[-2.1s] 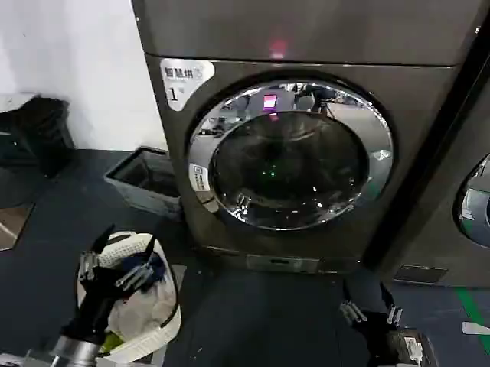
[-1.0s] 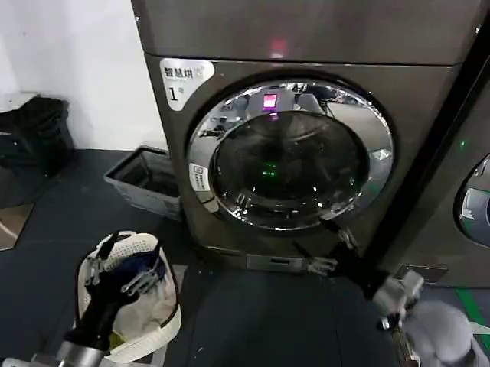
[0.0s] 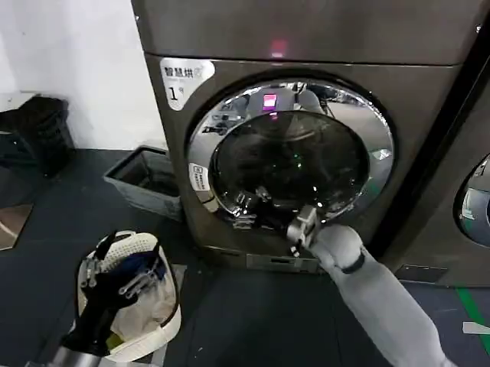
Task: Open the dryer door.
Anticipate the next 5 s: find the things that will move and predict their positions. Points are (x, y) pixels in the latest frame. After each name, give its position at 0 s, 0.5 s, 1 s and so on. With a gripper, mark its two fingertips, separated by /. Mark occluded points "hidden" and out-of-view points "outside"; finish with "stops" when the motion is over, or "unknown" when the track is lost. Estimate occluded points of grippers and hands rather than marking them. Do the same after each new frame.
round chrome-rimmed dryer door: (291, 155) (291, 155) (289, 160) (288, 174) (292, 194) (303, 207) (313, 220) (325, 230) (346, 238) (394, 243) (442, 248)
left gripper: (116, 231)/(158, 241) (114, 230)/(157, 240) (105, 227)/(146, 236) (77, 213)/(115, 220) (93, 197)/(122, 203) (149, 198)/(173, 212) (205, 199)/(223, 221) (248, 214)/(266, 242) (290, 231)/(310, 263) (341, 239)/(363, 277) (392, 247)/(416, 291)
right gripper: (220, 215)/(242, 189) (194, 201)/(217, 173) (189, 215)/(212, 181) (201, 258)/(216, 216) (217, 300)/(224, 250) (275, 300)/(278, 255) (334, 299)/(331, 259) outside outside outside outside

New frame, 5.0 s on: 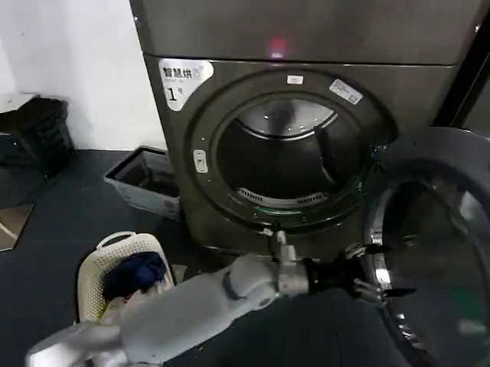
round chrome-rimmed dryer door: (442, 248) (458, 243) (469, 229) (470, 220) stops
left gripper: (392, 247)/(416, 291) (419, 237)/(441, 279) (426, 220)/(451, 256) (414, 219)/(437, 256) (338, 217)/(361, 257) (254, 226)/(272, 261) (181, 247)/(195, 282) (133, 263)/(141, 300) (111, 273)/(113, 311) (103, 277)/(104, 315) (100, 280)/(98, 317)

